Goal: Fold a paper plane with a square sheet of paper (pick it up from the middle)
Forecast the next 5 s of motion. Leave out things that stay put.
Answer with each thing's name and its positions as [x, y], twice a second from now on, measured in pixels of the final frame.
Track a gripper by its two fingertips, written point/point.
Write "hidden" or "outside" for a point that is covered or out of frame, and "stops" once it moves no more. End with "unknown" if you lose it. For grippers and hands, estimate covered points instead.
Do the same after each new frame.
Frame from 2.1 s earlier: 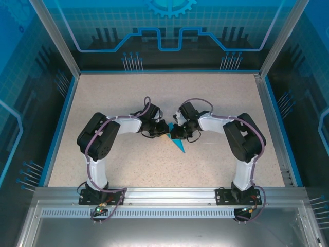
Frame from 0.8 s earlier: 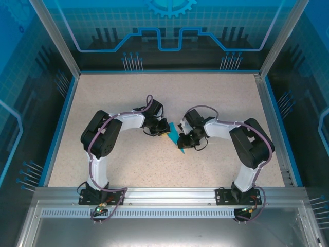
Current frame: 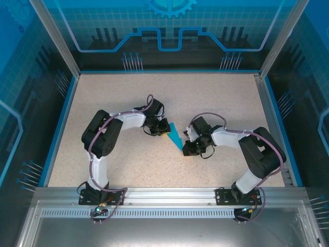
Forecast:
blue paper plane: [174, 135] [174, 135] [174, 135] [173, 135] [173, 134] [173, 134] [180, 130] [185, 134] [183, 138] stops
robot's left gripper: [165, 131]/[167, 131] [165, 126]/[169, 128] [165, 123]/[175, 128] [165, 128]/[173, 133] [166, 128]/[170, 130] [168, 128]/[168, 128] [174, 121]/[174, 121] [178, 128]/[178, 128] [176, 132]/[176, 132] [176, 132]/[176, 132] [174, 134]/[174, 134]
robot's right gripper: [185, 153]/[185, 153] [191, 139]/[199, 141] [199, 132]/[211, 136] [198, 133]/[212, 137] [198, 135]/[211, 139] [198, 135]/[211, 140] [202, 129]/[215, 134] [188, 132]/[199, 135] [179, 135]/[187, 137] [180, 136]/[190, 139] [177, 136]/[188, 139]

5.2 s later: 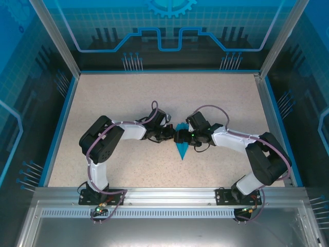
blue paper plane: [182, 139] [182, 139] [182, 139] [182, 139] [182, 139] [182, 139] [182, 139] [178, 129] [174, 118] [171, 115] [171, 115]
robot's left gripper: [174, 134]/[174, 134] [174, 134]/[174, 134] [174, 134]/[174, 134] [174, 134]/[174, 134] [173, 135]/[174, 135] [155, 124]/[164, 125] [140, 127]/[154, 128] [133, 128]/[150, 129] [116, 130]/[134, 130] [117, 133]/[135, 133] [118, 133]/[136, 133]
robot's right gripper: [176, 136]/[187, 139] [176, 141]/[185, 144] [176, 143]/[185, 145] [179, 141]/[185, 143] [181, 143]/[185, 144] [183, 141]/[185, 142] [182, 142]/[184, 142] [182, 141]/[183, 141] [172, 117]/[173, 117] stops

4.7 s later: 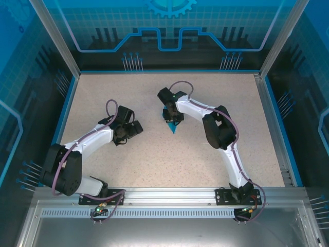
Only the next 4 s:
robot's left gripper: [118, 133]/[136, 133] [118, 132]/[136, 132] [113, 119]/[132, 120] [93, 123]/[113, 122] [91, 121]/[110, 123] [98, 116]/[116, 120] [103, 114]/[120, 119] stops
robot's right gripper: [171, 119]/[174, 119] [169, 117]/[175, 118] [189, 92]/[208, 98] [235, 115]/[254, 124] [227, 118]/[246, 123] [221, 113]/[239, 115] [218, 115]/[236, 116] stops

